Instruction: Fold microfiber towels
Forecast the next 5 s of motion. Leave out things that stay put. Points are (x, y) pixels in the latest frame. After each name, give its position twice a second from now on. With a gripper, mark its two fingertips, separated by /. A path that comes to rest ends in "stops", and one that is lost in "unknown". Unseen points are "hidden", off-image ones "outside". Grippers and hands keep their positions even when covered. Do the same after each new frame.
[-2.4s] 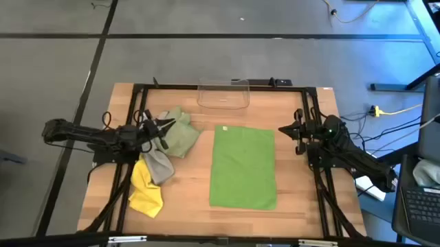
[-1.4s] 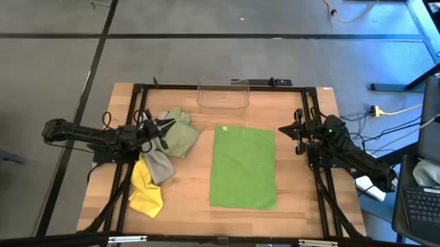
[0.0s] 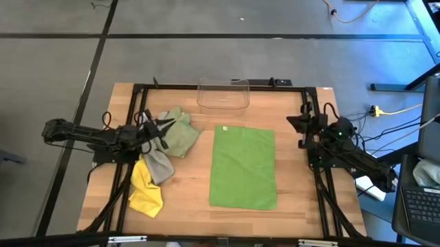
robot's left gripper: (175, 119)/(176, 121) (176, 119)/(177, 121) (174, 120)/(175, 122) (177, 115)/(178, 117) (211, 128)/(211, 130) (217, 127)/(217, 129) (212, 119)/(213, 120) (214, 124)/(215, 125) stops
robot's right gripper: (287, 117)/(287, 117) (291, 114)/(291, 114) (277, 125)/(277, 120) (270, 113)/(272, 105) (256, 132)/(256, 123) (262, 136)/(263, 130) (269, 128)/(272, 124) (271, 134)/(275, 130) (269, 140)/(271, 136) (268, 136)/(270, 133) (266, 137)/(266, 137)

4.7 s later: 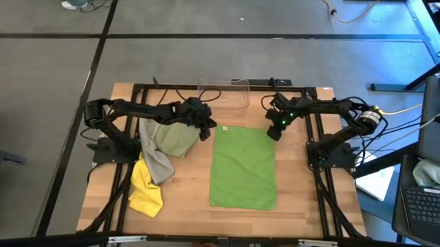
robot's left gripper: (217, 124)/(217, 125) (217, 123)/(217, 124) (219, 122)/(219, 124) (232, 121)/(231, 127) (239, 120)/(239, 129) (243, 124)/(241, 133) (249, 124)/(247, 133) (245, 127)/(243, 135) (240, 126)/(238, 134) (233, 129)/(231, 137) (232, 127)/(230, 136)
robot's right gripper: (268, 136)/(269, 134) (264, 134)/(264, 134) (257, 128)/(257, 128) (253, 131)/(253, 131) (254, 133)/(254, 133) (250, 133)/(250, 133) (251, 134)/(251, 134) (253, 135)/(253, 135) (253, 135)/(253, 134) (253, 134)/(253, 134) (254, 131)/(254, 131)

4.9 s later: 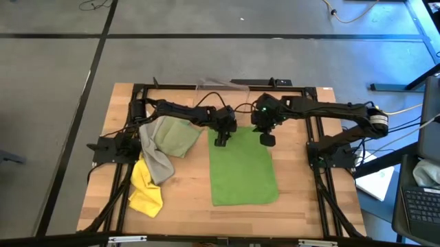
bright green microfiber towel: (241, 165) (242, 164) (243, 164) (243, 163) (243, 163) (243, 163) (243, 163) (243, 163) (246, 169) (248, 176) (248, 181)
robot's left gripper: (232, 128)/(231, 136) (229, 124)/(227, 133) (221, 126)/(220, 135) (219, 123)/(218, 131) (217, 126)/(216, 130) (214, 126)/(214, 128) (214, 128)/(214, 128) (214, 126)/(214, 126) (217, 131)/(217, 131) (217, 152)/(217, 152) (221, 170)/(221, 170)
robot's right gripper: (254, 132)/(254, 131) (259, 131)/(259, 131) (261, 132)/(261, 131) (262, 131)/(262, 130) (262, 131)/(262, 130) (262, 131)/(262, 131) (262, 130)/(262, 130) (263, 130)/(263, 130) (272, 139)/(272, 138) (280, 164)/(280, 163) (280, 187)/(280, 187)

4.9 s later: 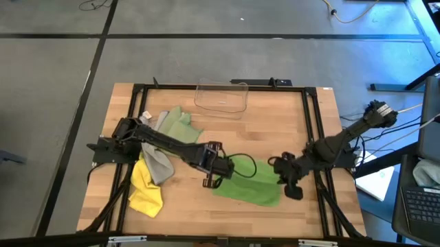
robot's left gripper: (219, 167)/(219, 167) (219, 175)/(219, 175) (216, 179)/(216, 180) (214, 180)/(213, 184) (214, 181)/(213, 185) (220, 163)/(219, 166) (213, 158)/(212, 161) (227, 157)/(227, 160) (234, 160)/(233, 164) (239, 168)/(238, 172) (244, 174)/(243, 177)
robot's right gripper: (279, 185)/(279, 184) (276, 190)/(276, 189) (275, 193)/(275, 192) (277, 207)/(277, 200) (281, 197)/(282, 190) (282, 177)/(283, 172) (286, 173)/(287, 168) (275, 179)/(275, 174) (258, 191)/(258, 186) (250, 195)/(249, 189) (252, 201)/(252, 195)

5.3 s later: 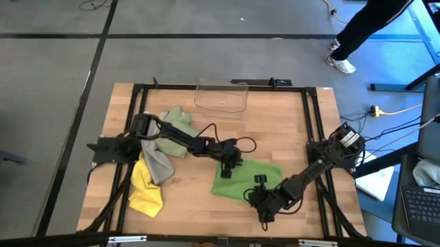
robot's left gripper: (242, 161)/(242, 165) (242, 155)/(241, 158) (240, 165)/(240, 169) (243, 160)/(243, 163) (243, 162)/(243, 165) (243, 156)/(243, 159) (239, 156)/(239, 159) (232, 162)/(232, 166) (228, 162)/(227, 166) (227, 157)/(227, 160) (227, 158)/(227, 162)
robot's right gripper: (252, 202)/(251, 196) (253, 204)/(252, 198) (251, 202)/(250, 196) (253, 201)/(252, 195) (244, 190)/(244, 184) (242, 202)/(241, 196) (244, 205)/(243, 199) (239, 201)/(238, 195) (230, 205)/(229, 199) stops

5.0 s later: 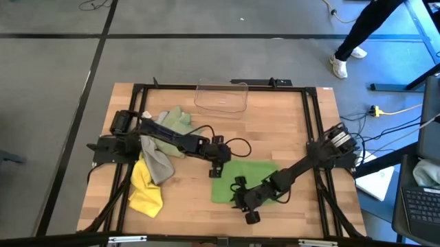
robot's left gripper: (227, 158)/(227, 162) (249, 167)/(248, 170) (254, 181)/(253, 184) (257, 187)/(256, 191) (261, 189)/(260, 192) (264, 191)/(263, 195) (268, 194)/(267, 198) stops
robot's right gripper: (232, 207)/(231, 201) (262, 198)/(262, 192) (274, 176)/(276, 170) (269, 169)/(271, 164) (267, 169)/(268, 164) (267, 168)/(269, 163) (267, 167)/(268, 162) (266, 164)/(267, 159) (262, 165)/(264, 160) (263, 161)/(265, 156) (261, 160)/(262, 156)

